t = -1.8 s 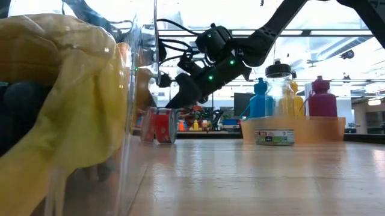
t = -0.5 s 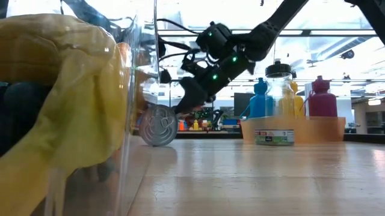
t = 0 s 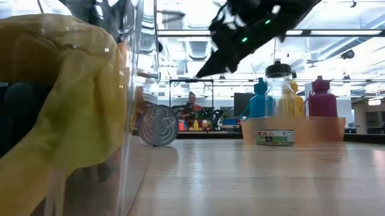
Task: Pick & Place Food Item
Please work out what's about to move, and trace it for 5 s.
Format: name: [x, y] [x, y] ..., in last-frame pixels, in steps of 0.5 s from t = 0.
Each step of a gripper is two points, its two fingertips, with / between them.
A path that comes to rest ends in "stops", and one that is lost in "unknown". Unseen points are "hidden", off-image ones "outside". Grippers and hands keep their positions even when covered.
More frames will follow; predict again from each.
robot's left gripper: [156, 91]/[156, 91] [155, 54]/[155, 54] [157, 46]/[157, 46] [156, 49]/[156, 49] [157, 47]/[157, 47] [151, 55]/[151, 55] [149, 55]/[151, 54] [142, 60]/[153, 47] [146, 66]/[158, 58] [148, 84]/[165, 78] [145, 98]/[162, 95]
robot's right gripper: [196, 78]/[196, 78] [236, 47]/[236, 47] [271, 45]/[271, 45] [275, 50]/[275, 50] stops

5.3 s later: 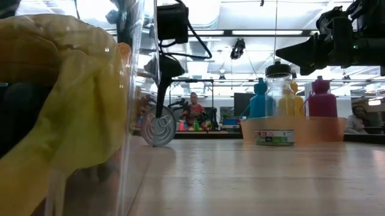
robot's left gripper: [140, 110]/[156, 109] [143, 115]/[158, 114] [145, 118]/[151, 117] [145, 118]/[151, 117] [142, 91]/[147, 89] [110, 56]/[117, 51] [54, 44]/[65, 42] [22, 38]/[37, 37] outside/[3, 56] outside/[1, 82] outside/[3, 95]

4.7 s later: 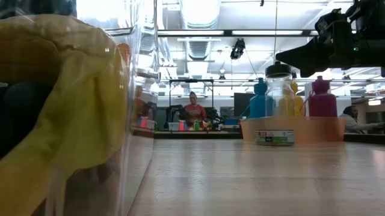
robot's left gripper: outside/[2, 92] outside/[3, 97] outside/[13, 103] outside/[18, 103] outside/[24, 102] [5, 67]/[37, 69] [81, 52]/[100, 46] [135, 41]/[147, 33] [160, 41]/[168, 31] [162, 41]/[169, 34] [163, 48]/[170, 41]

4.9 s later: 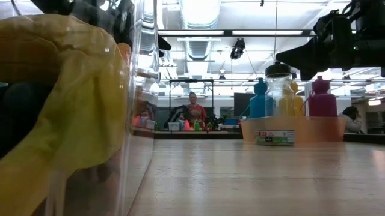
flat green-label can: [274, 137] [274, 137] [274, 137] [262, 137] [225, 138] [191, 138] [181, 138] stops
blue bottle: [261, 110] [261, 110] [261, 110] [259, 110] [255, 110] stops
clear bottle with black cap: [280, 103] [280, 103] [280, 103] [275, 103] [261, 103] [254, 103] stops
yellow bottle: [292, 110] [292, 110] [292, 110] [290, 110] [286, 110] stops
purple bottle: [322, 110] [322, 110] [322, 110] [320, 110] [315, 109] stops
robot's left gripper: [163, 47]/[170, 40] [160, 52]/[168, 46] [160, 52]/[168, 47] [159, 55]/[167, 50] [158, 57]/[166, 52] [157, 60]/[165, 55] [155, 64]/[163, 59] [155, 64]/[163, 59] [156, 66]/[163, 60] [155, 68]/[162, 63] [154, 71]/[160, 65]
robot's right gripper: [275, 57]/[275, 57] [275, 87]/[275, 88] [263, 103]/[263, 103] [260, 134]/[261, 134] [221, 140]/[221, 140] [182, 136]/[182, 136] [172, 136]/[172, 136] [161, 99]/[161, 99] [173, 90]/[173, 91] [199, 116]/[199, 116] [220, 97]/[220, 97]

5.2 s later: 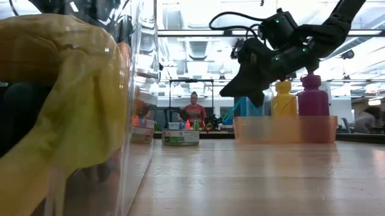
flat green-label can: [180, 137] [180, 137] [180, 137] [180, 137] [180, 137] [179, 137] [188, 132] [200, 126] [194, 132] [186, 137] [186, 137]
robot's right gripper: [220, 95]/[220, 95] [200, 120]/[200, 121] [197, 123]/[197, 123] [196, 123]/[196, 123] [196, 124]/[196, 124] [196, 125]/[197, 125] [194, 134]/[194, 134] [211, 145]/[211, 145] [210, 145]/[210, 145] [198, 129]/[198, 129] [195, 122]/[195, 122]

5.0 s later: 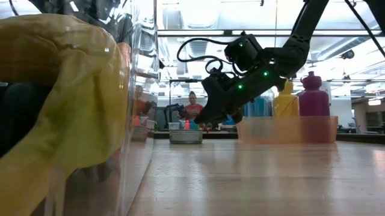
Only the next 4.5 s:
flat green-label can: [186, 137] [192, 131] [199, 126] [194, 126] stops
robot's left gripper: [157, 67]/[163, 61] [157, 67]/[163, 61] [156, 68]/[162, 61] [156, 68]/[162, 61] [156, 68]/[162, 61] [156, 69]/[162, 62] [156, 69]/[162, 63] [156, 69]/[162, 62] [156, 69]/[162, 62] [166, 49]/[168, 41]
robot's right gripper: [195, 122]/[195, 122] [196, 129]/[197, 129] [201, 136]/[201, 136] [205, 140]/[205, 140] [204, 138]/[204, 138] [196, 98]/[196, 99] [237, 53]/[237, 53] [278, 40]/[278, 40] [285, 60]/[285, 61] [287, 70]/[286, 70]

